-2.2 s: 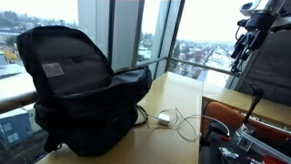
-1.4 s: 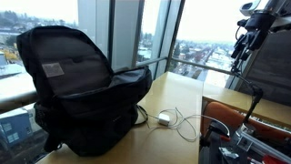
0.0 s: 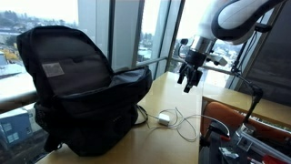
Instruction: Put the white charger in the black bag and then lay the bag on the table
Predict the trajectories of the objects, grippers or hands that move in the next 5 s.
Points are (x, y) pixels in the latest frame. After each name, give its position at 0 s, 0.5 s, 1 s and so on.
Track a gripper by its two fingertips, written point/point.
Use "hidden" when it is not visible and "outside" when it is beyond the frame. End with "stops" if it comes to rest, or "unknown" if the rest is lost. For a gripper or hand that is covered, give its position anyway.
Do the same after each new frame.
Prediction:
white charger: (164, 119) (164, 119) (164, 119) (164, 119) (164, 119) (164, 119) (164, 119) (163, 118) (162, 116) (162, 103) (168, 66)
gripper: (180, 84)/(186, 92) (173, 95)/(179, 104) (166, 104)/(172, 114) (160, 109)/(164, 119) (162, 112)/(167, 122) (164, 109)/(168, 118) (164, 116)/(170, 126) (165, 118)/(170, 127) (165, 121)/(169, 128) (163, 102)/(166, 109) (170, 65)/(173, 70)

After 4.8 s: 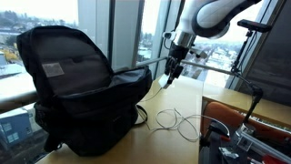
white charger: (164, 81) (173, 43) (161, 14) (125, 47) (114, 100) stops
gripper: (165, 79)/(169, 85) (175, 40)/(179, 45) (162, 5)/(169, 9) (114, 34)/(121, 42) (113, 40)/(117, 46) (134, 38)/(138, 42) (153, 59)/(157, 63) (166, 80)/(172, 85) (174, 100)/(182, 107) (178, 112)/(186, 121) (179, 116)/(187, 125)

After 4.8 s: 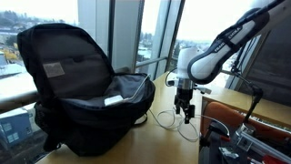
white charger cable: (180, 122) (180, 122) (180, 122) (177, 116) (174, 109) (170, 100) (167, 83) (161, 65) (149, 45) (135, 31) (120, 26)
gripper: (179, 114)/(187, 123) (179, 120)/(188, 129) (180, 123)/(185, 130) (182, 125)/(183, 126) (179, 116)/(180, 117) (173, 88)/(173, 89) (170, 62)/(170, 63) (164, 19)/(165, 20) outside outside outside

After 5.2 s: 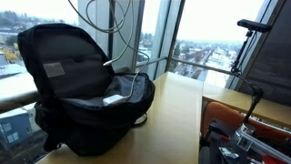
white charger cable: (113, 25) (100, 51) (103, 78) (104, 82) stops
gripper: outside outside outside/(100, 8) (98, 3)/(106, 14) (117, 35)/(128, 45) (131, 59)/(144, 71) (154, 76)/(173, 95) (188, 105)/(215, 131) (190, 89)/(217, 118) (168, 74)/(191, 101) (145, 75)/(166, 99)

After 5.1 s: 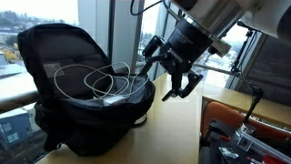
white charger cable: (104, 82) (104, 82) (104, 82) (103, 82) (102, 81) (98, 78) (104, 82) (109, 92) stops
black backpack: (83, 92) (83, 92) (83, 92) (83, 92) (82, 92) (82, 93) (89, 101) (94, 108) stops
gripper: (143, 75)/(164, 99) (134, 79)/(153, 101) (134, 84)/(152, 105) (138, 92)/(146, 102) (141, 97)/(142, 98) (138, 74)/(139, 76) (140, 29)/(141, 31) outside outside (150, 42)/(162, 55) (156, 63)/(178, 80)

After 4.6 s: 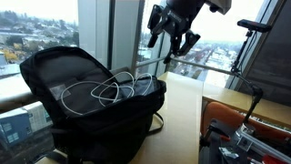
white charger cable: (109, 92) (109, 92) (109, 92) (109, 92) (109, 92) (109, 92) (109, 92) (107, 91) (101, 88) (94, 91) (99, 88)
black backpack: (94, 108) (94, 108) (94, 108) (94, 108) (94, 108) (94, 108) (94, 108) (94, 108) (94, 106) (99, 100) (111, 92)
gripper: (151, 48)/(165, 62) (158, 66)/(180, 83) (162, 80)/(186, 98) (162, 83)/(186, 100) (160, 83)/(183, 100) (159, 90)/(176, 103) (164, 97)/(168, 100) (162, 94)/(164, 95) (151, 67)/(152, 68) (146, 40)/(147, 41) (146, 7)/(147, 8)

